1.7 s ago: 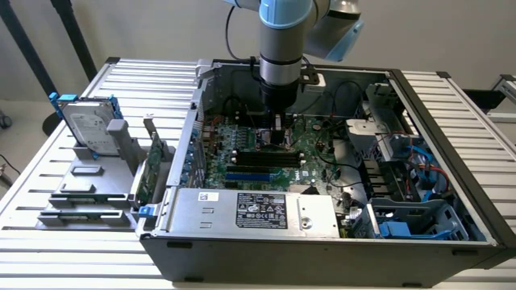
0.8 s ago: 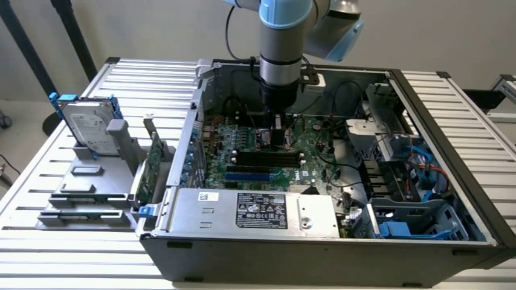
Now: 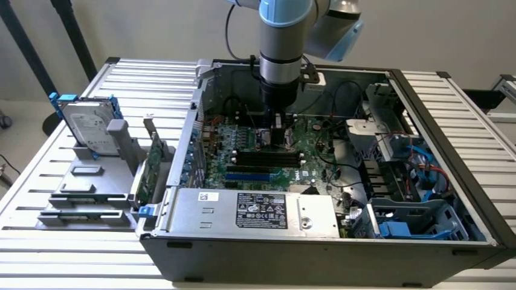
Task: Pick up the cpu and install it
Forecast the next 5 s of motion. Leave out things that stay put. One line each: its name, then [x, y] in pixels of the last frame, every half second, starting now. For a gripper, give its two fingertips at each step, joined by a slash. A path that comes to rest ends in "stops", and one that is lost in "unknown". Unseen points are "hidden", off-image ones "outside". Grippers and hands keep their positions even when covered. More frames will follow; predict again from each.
gripper: [276, 149]/[274, 131] [276, 146]/[274, 128] [274, 143]/[273, 126] [269, 140]/[268, 126] [262, 136]/[262, 128] [254, 131]/[254, 130] [250, 130]/[250, 129] [250, 130]/[250, 129] [250, 130]/[250, 129] [250, 130]/[250, 130] [255, 131]/[255, 131]

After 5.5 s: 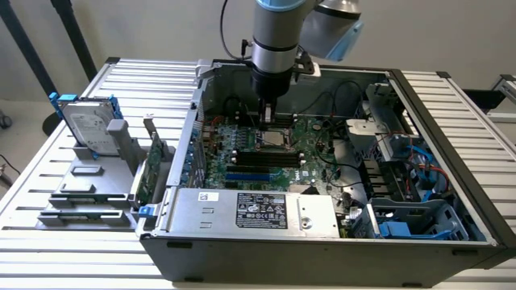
gripper: [265, 131]/[265, 131] [275, 128]/[275, 127] [286, 125]/[285, 125] [296, 121]/[296, 121] [307, 119]/[307, 119] [316, 119]/[316, 119] [318, 120]/[318, 120] [317, 124]/[317, 123] [317, 126]/[317, 126] [314, 127]/[314, 127] [308, 126]/[308, 126]

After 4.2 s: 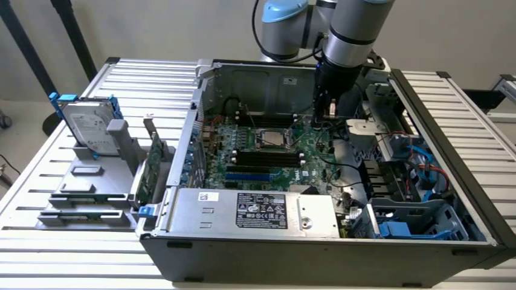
metal CPU socket retention plate: [293, 130] [291, 130] [290, 130] [288, 130] [283, 133] [279, 135] [274, 137] stops
gripper: [316, 127]/[316, 127] [311, 127]/[311, 126] [306, 126]/[306, 126] [302, 125]/[302, 125] [297, 124]/[297, 123] [290, 123]/[290, 123] [282, 124]/[282, 124] [275, 124]/[275, 124] [268, 125]/[268, 125] [266, 128]/[266, 127] [265, 130]/[265, 130]

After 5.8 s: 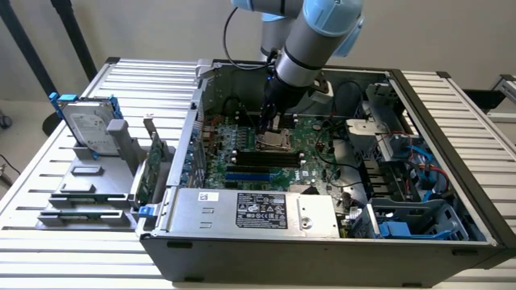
gripper: [261, 134]/[261, 134] [259, 137]/[259, 137] [259, 138]/[259, 138] [259, 138]/[259, 138] [259, 136]/[259, 136] [256, 134]/[256, 134] [249, 132]/[249, 132] [245, 132]/[245, 132] stops

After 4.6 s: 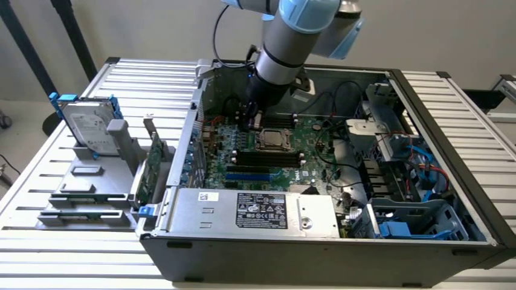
gripper: [245, 132]/[245, 132] [244, 132]/[244, 132] [243, 131]/[243, 131] [243, 130]/[243, 130] [243, 130]/[243, 129] [243, 129]/[243, 129] [243, 128]/[243, 128] [243, 128]/[244, 127] [243, 126]/[243, 126] [243, 124]/[243, 124] [243, 121]/[243, 121]

